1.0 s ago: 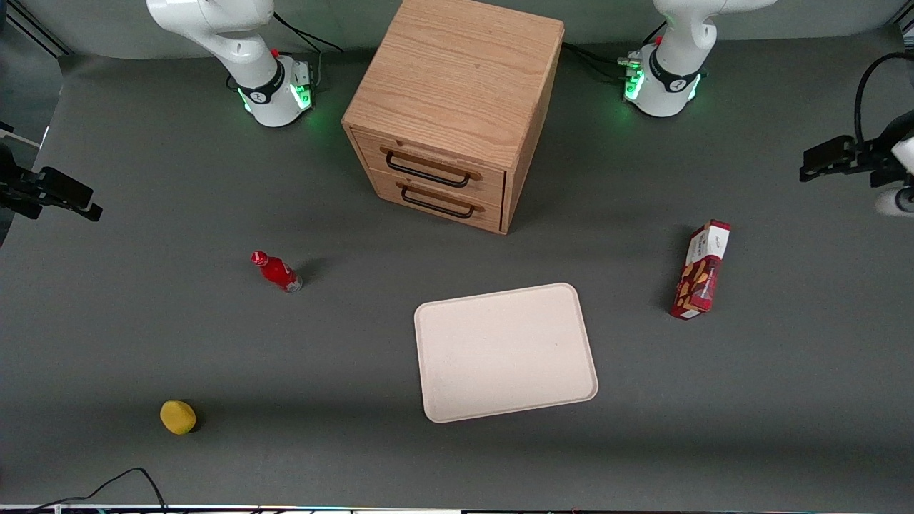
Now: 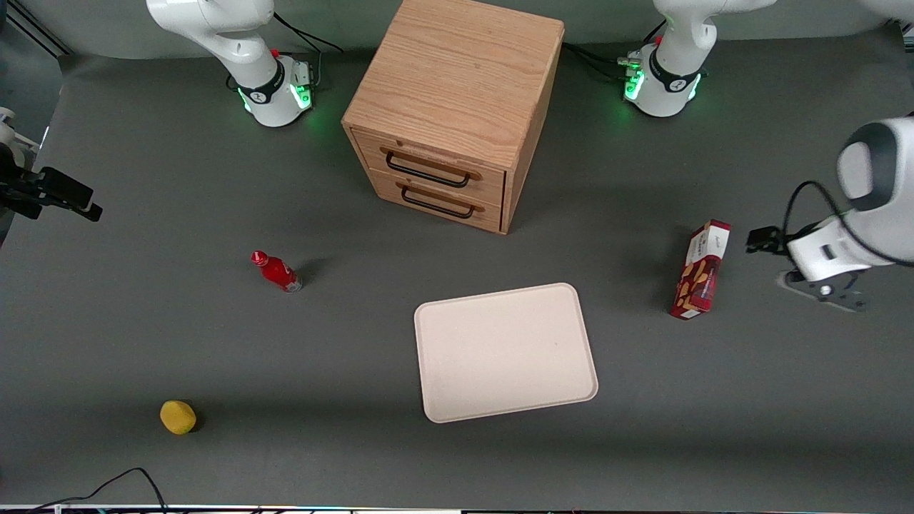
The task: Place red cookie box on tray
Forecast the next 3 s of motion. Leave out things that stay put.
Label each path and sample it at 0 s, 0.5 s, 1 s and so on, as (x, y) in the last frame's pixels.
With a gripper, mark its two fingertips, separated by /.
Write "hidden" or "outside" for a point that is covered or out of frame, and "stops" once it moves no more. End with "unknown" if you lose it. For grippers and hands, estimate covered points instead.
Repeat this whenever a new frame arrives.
red cookie box: (700, 270) (701, 271) (707, 272) (676, 280) (588, 306) (577, 333) (577, 333)
right gripper: (745, 250)/(750, 231) (700, 260)/(707, 245) (699, 266)/(704, 253) (668, 278)/(673, 266) (569, 305)/(584, 293) (563, 327)/(578, 320) (620, 300)/(624, 288)

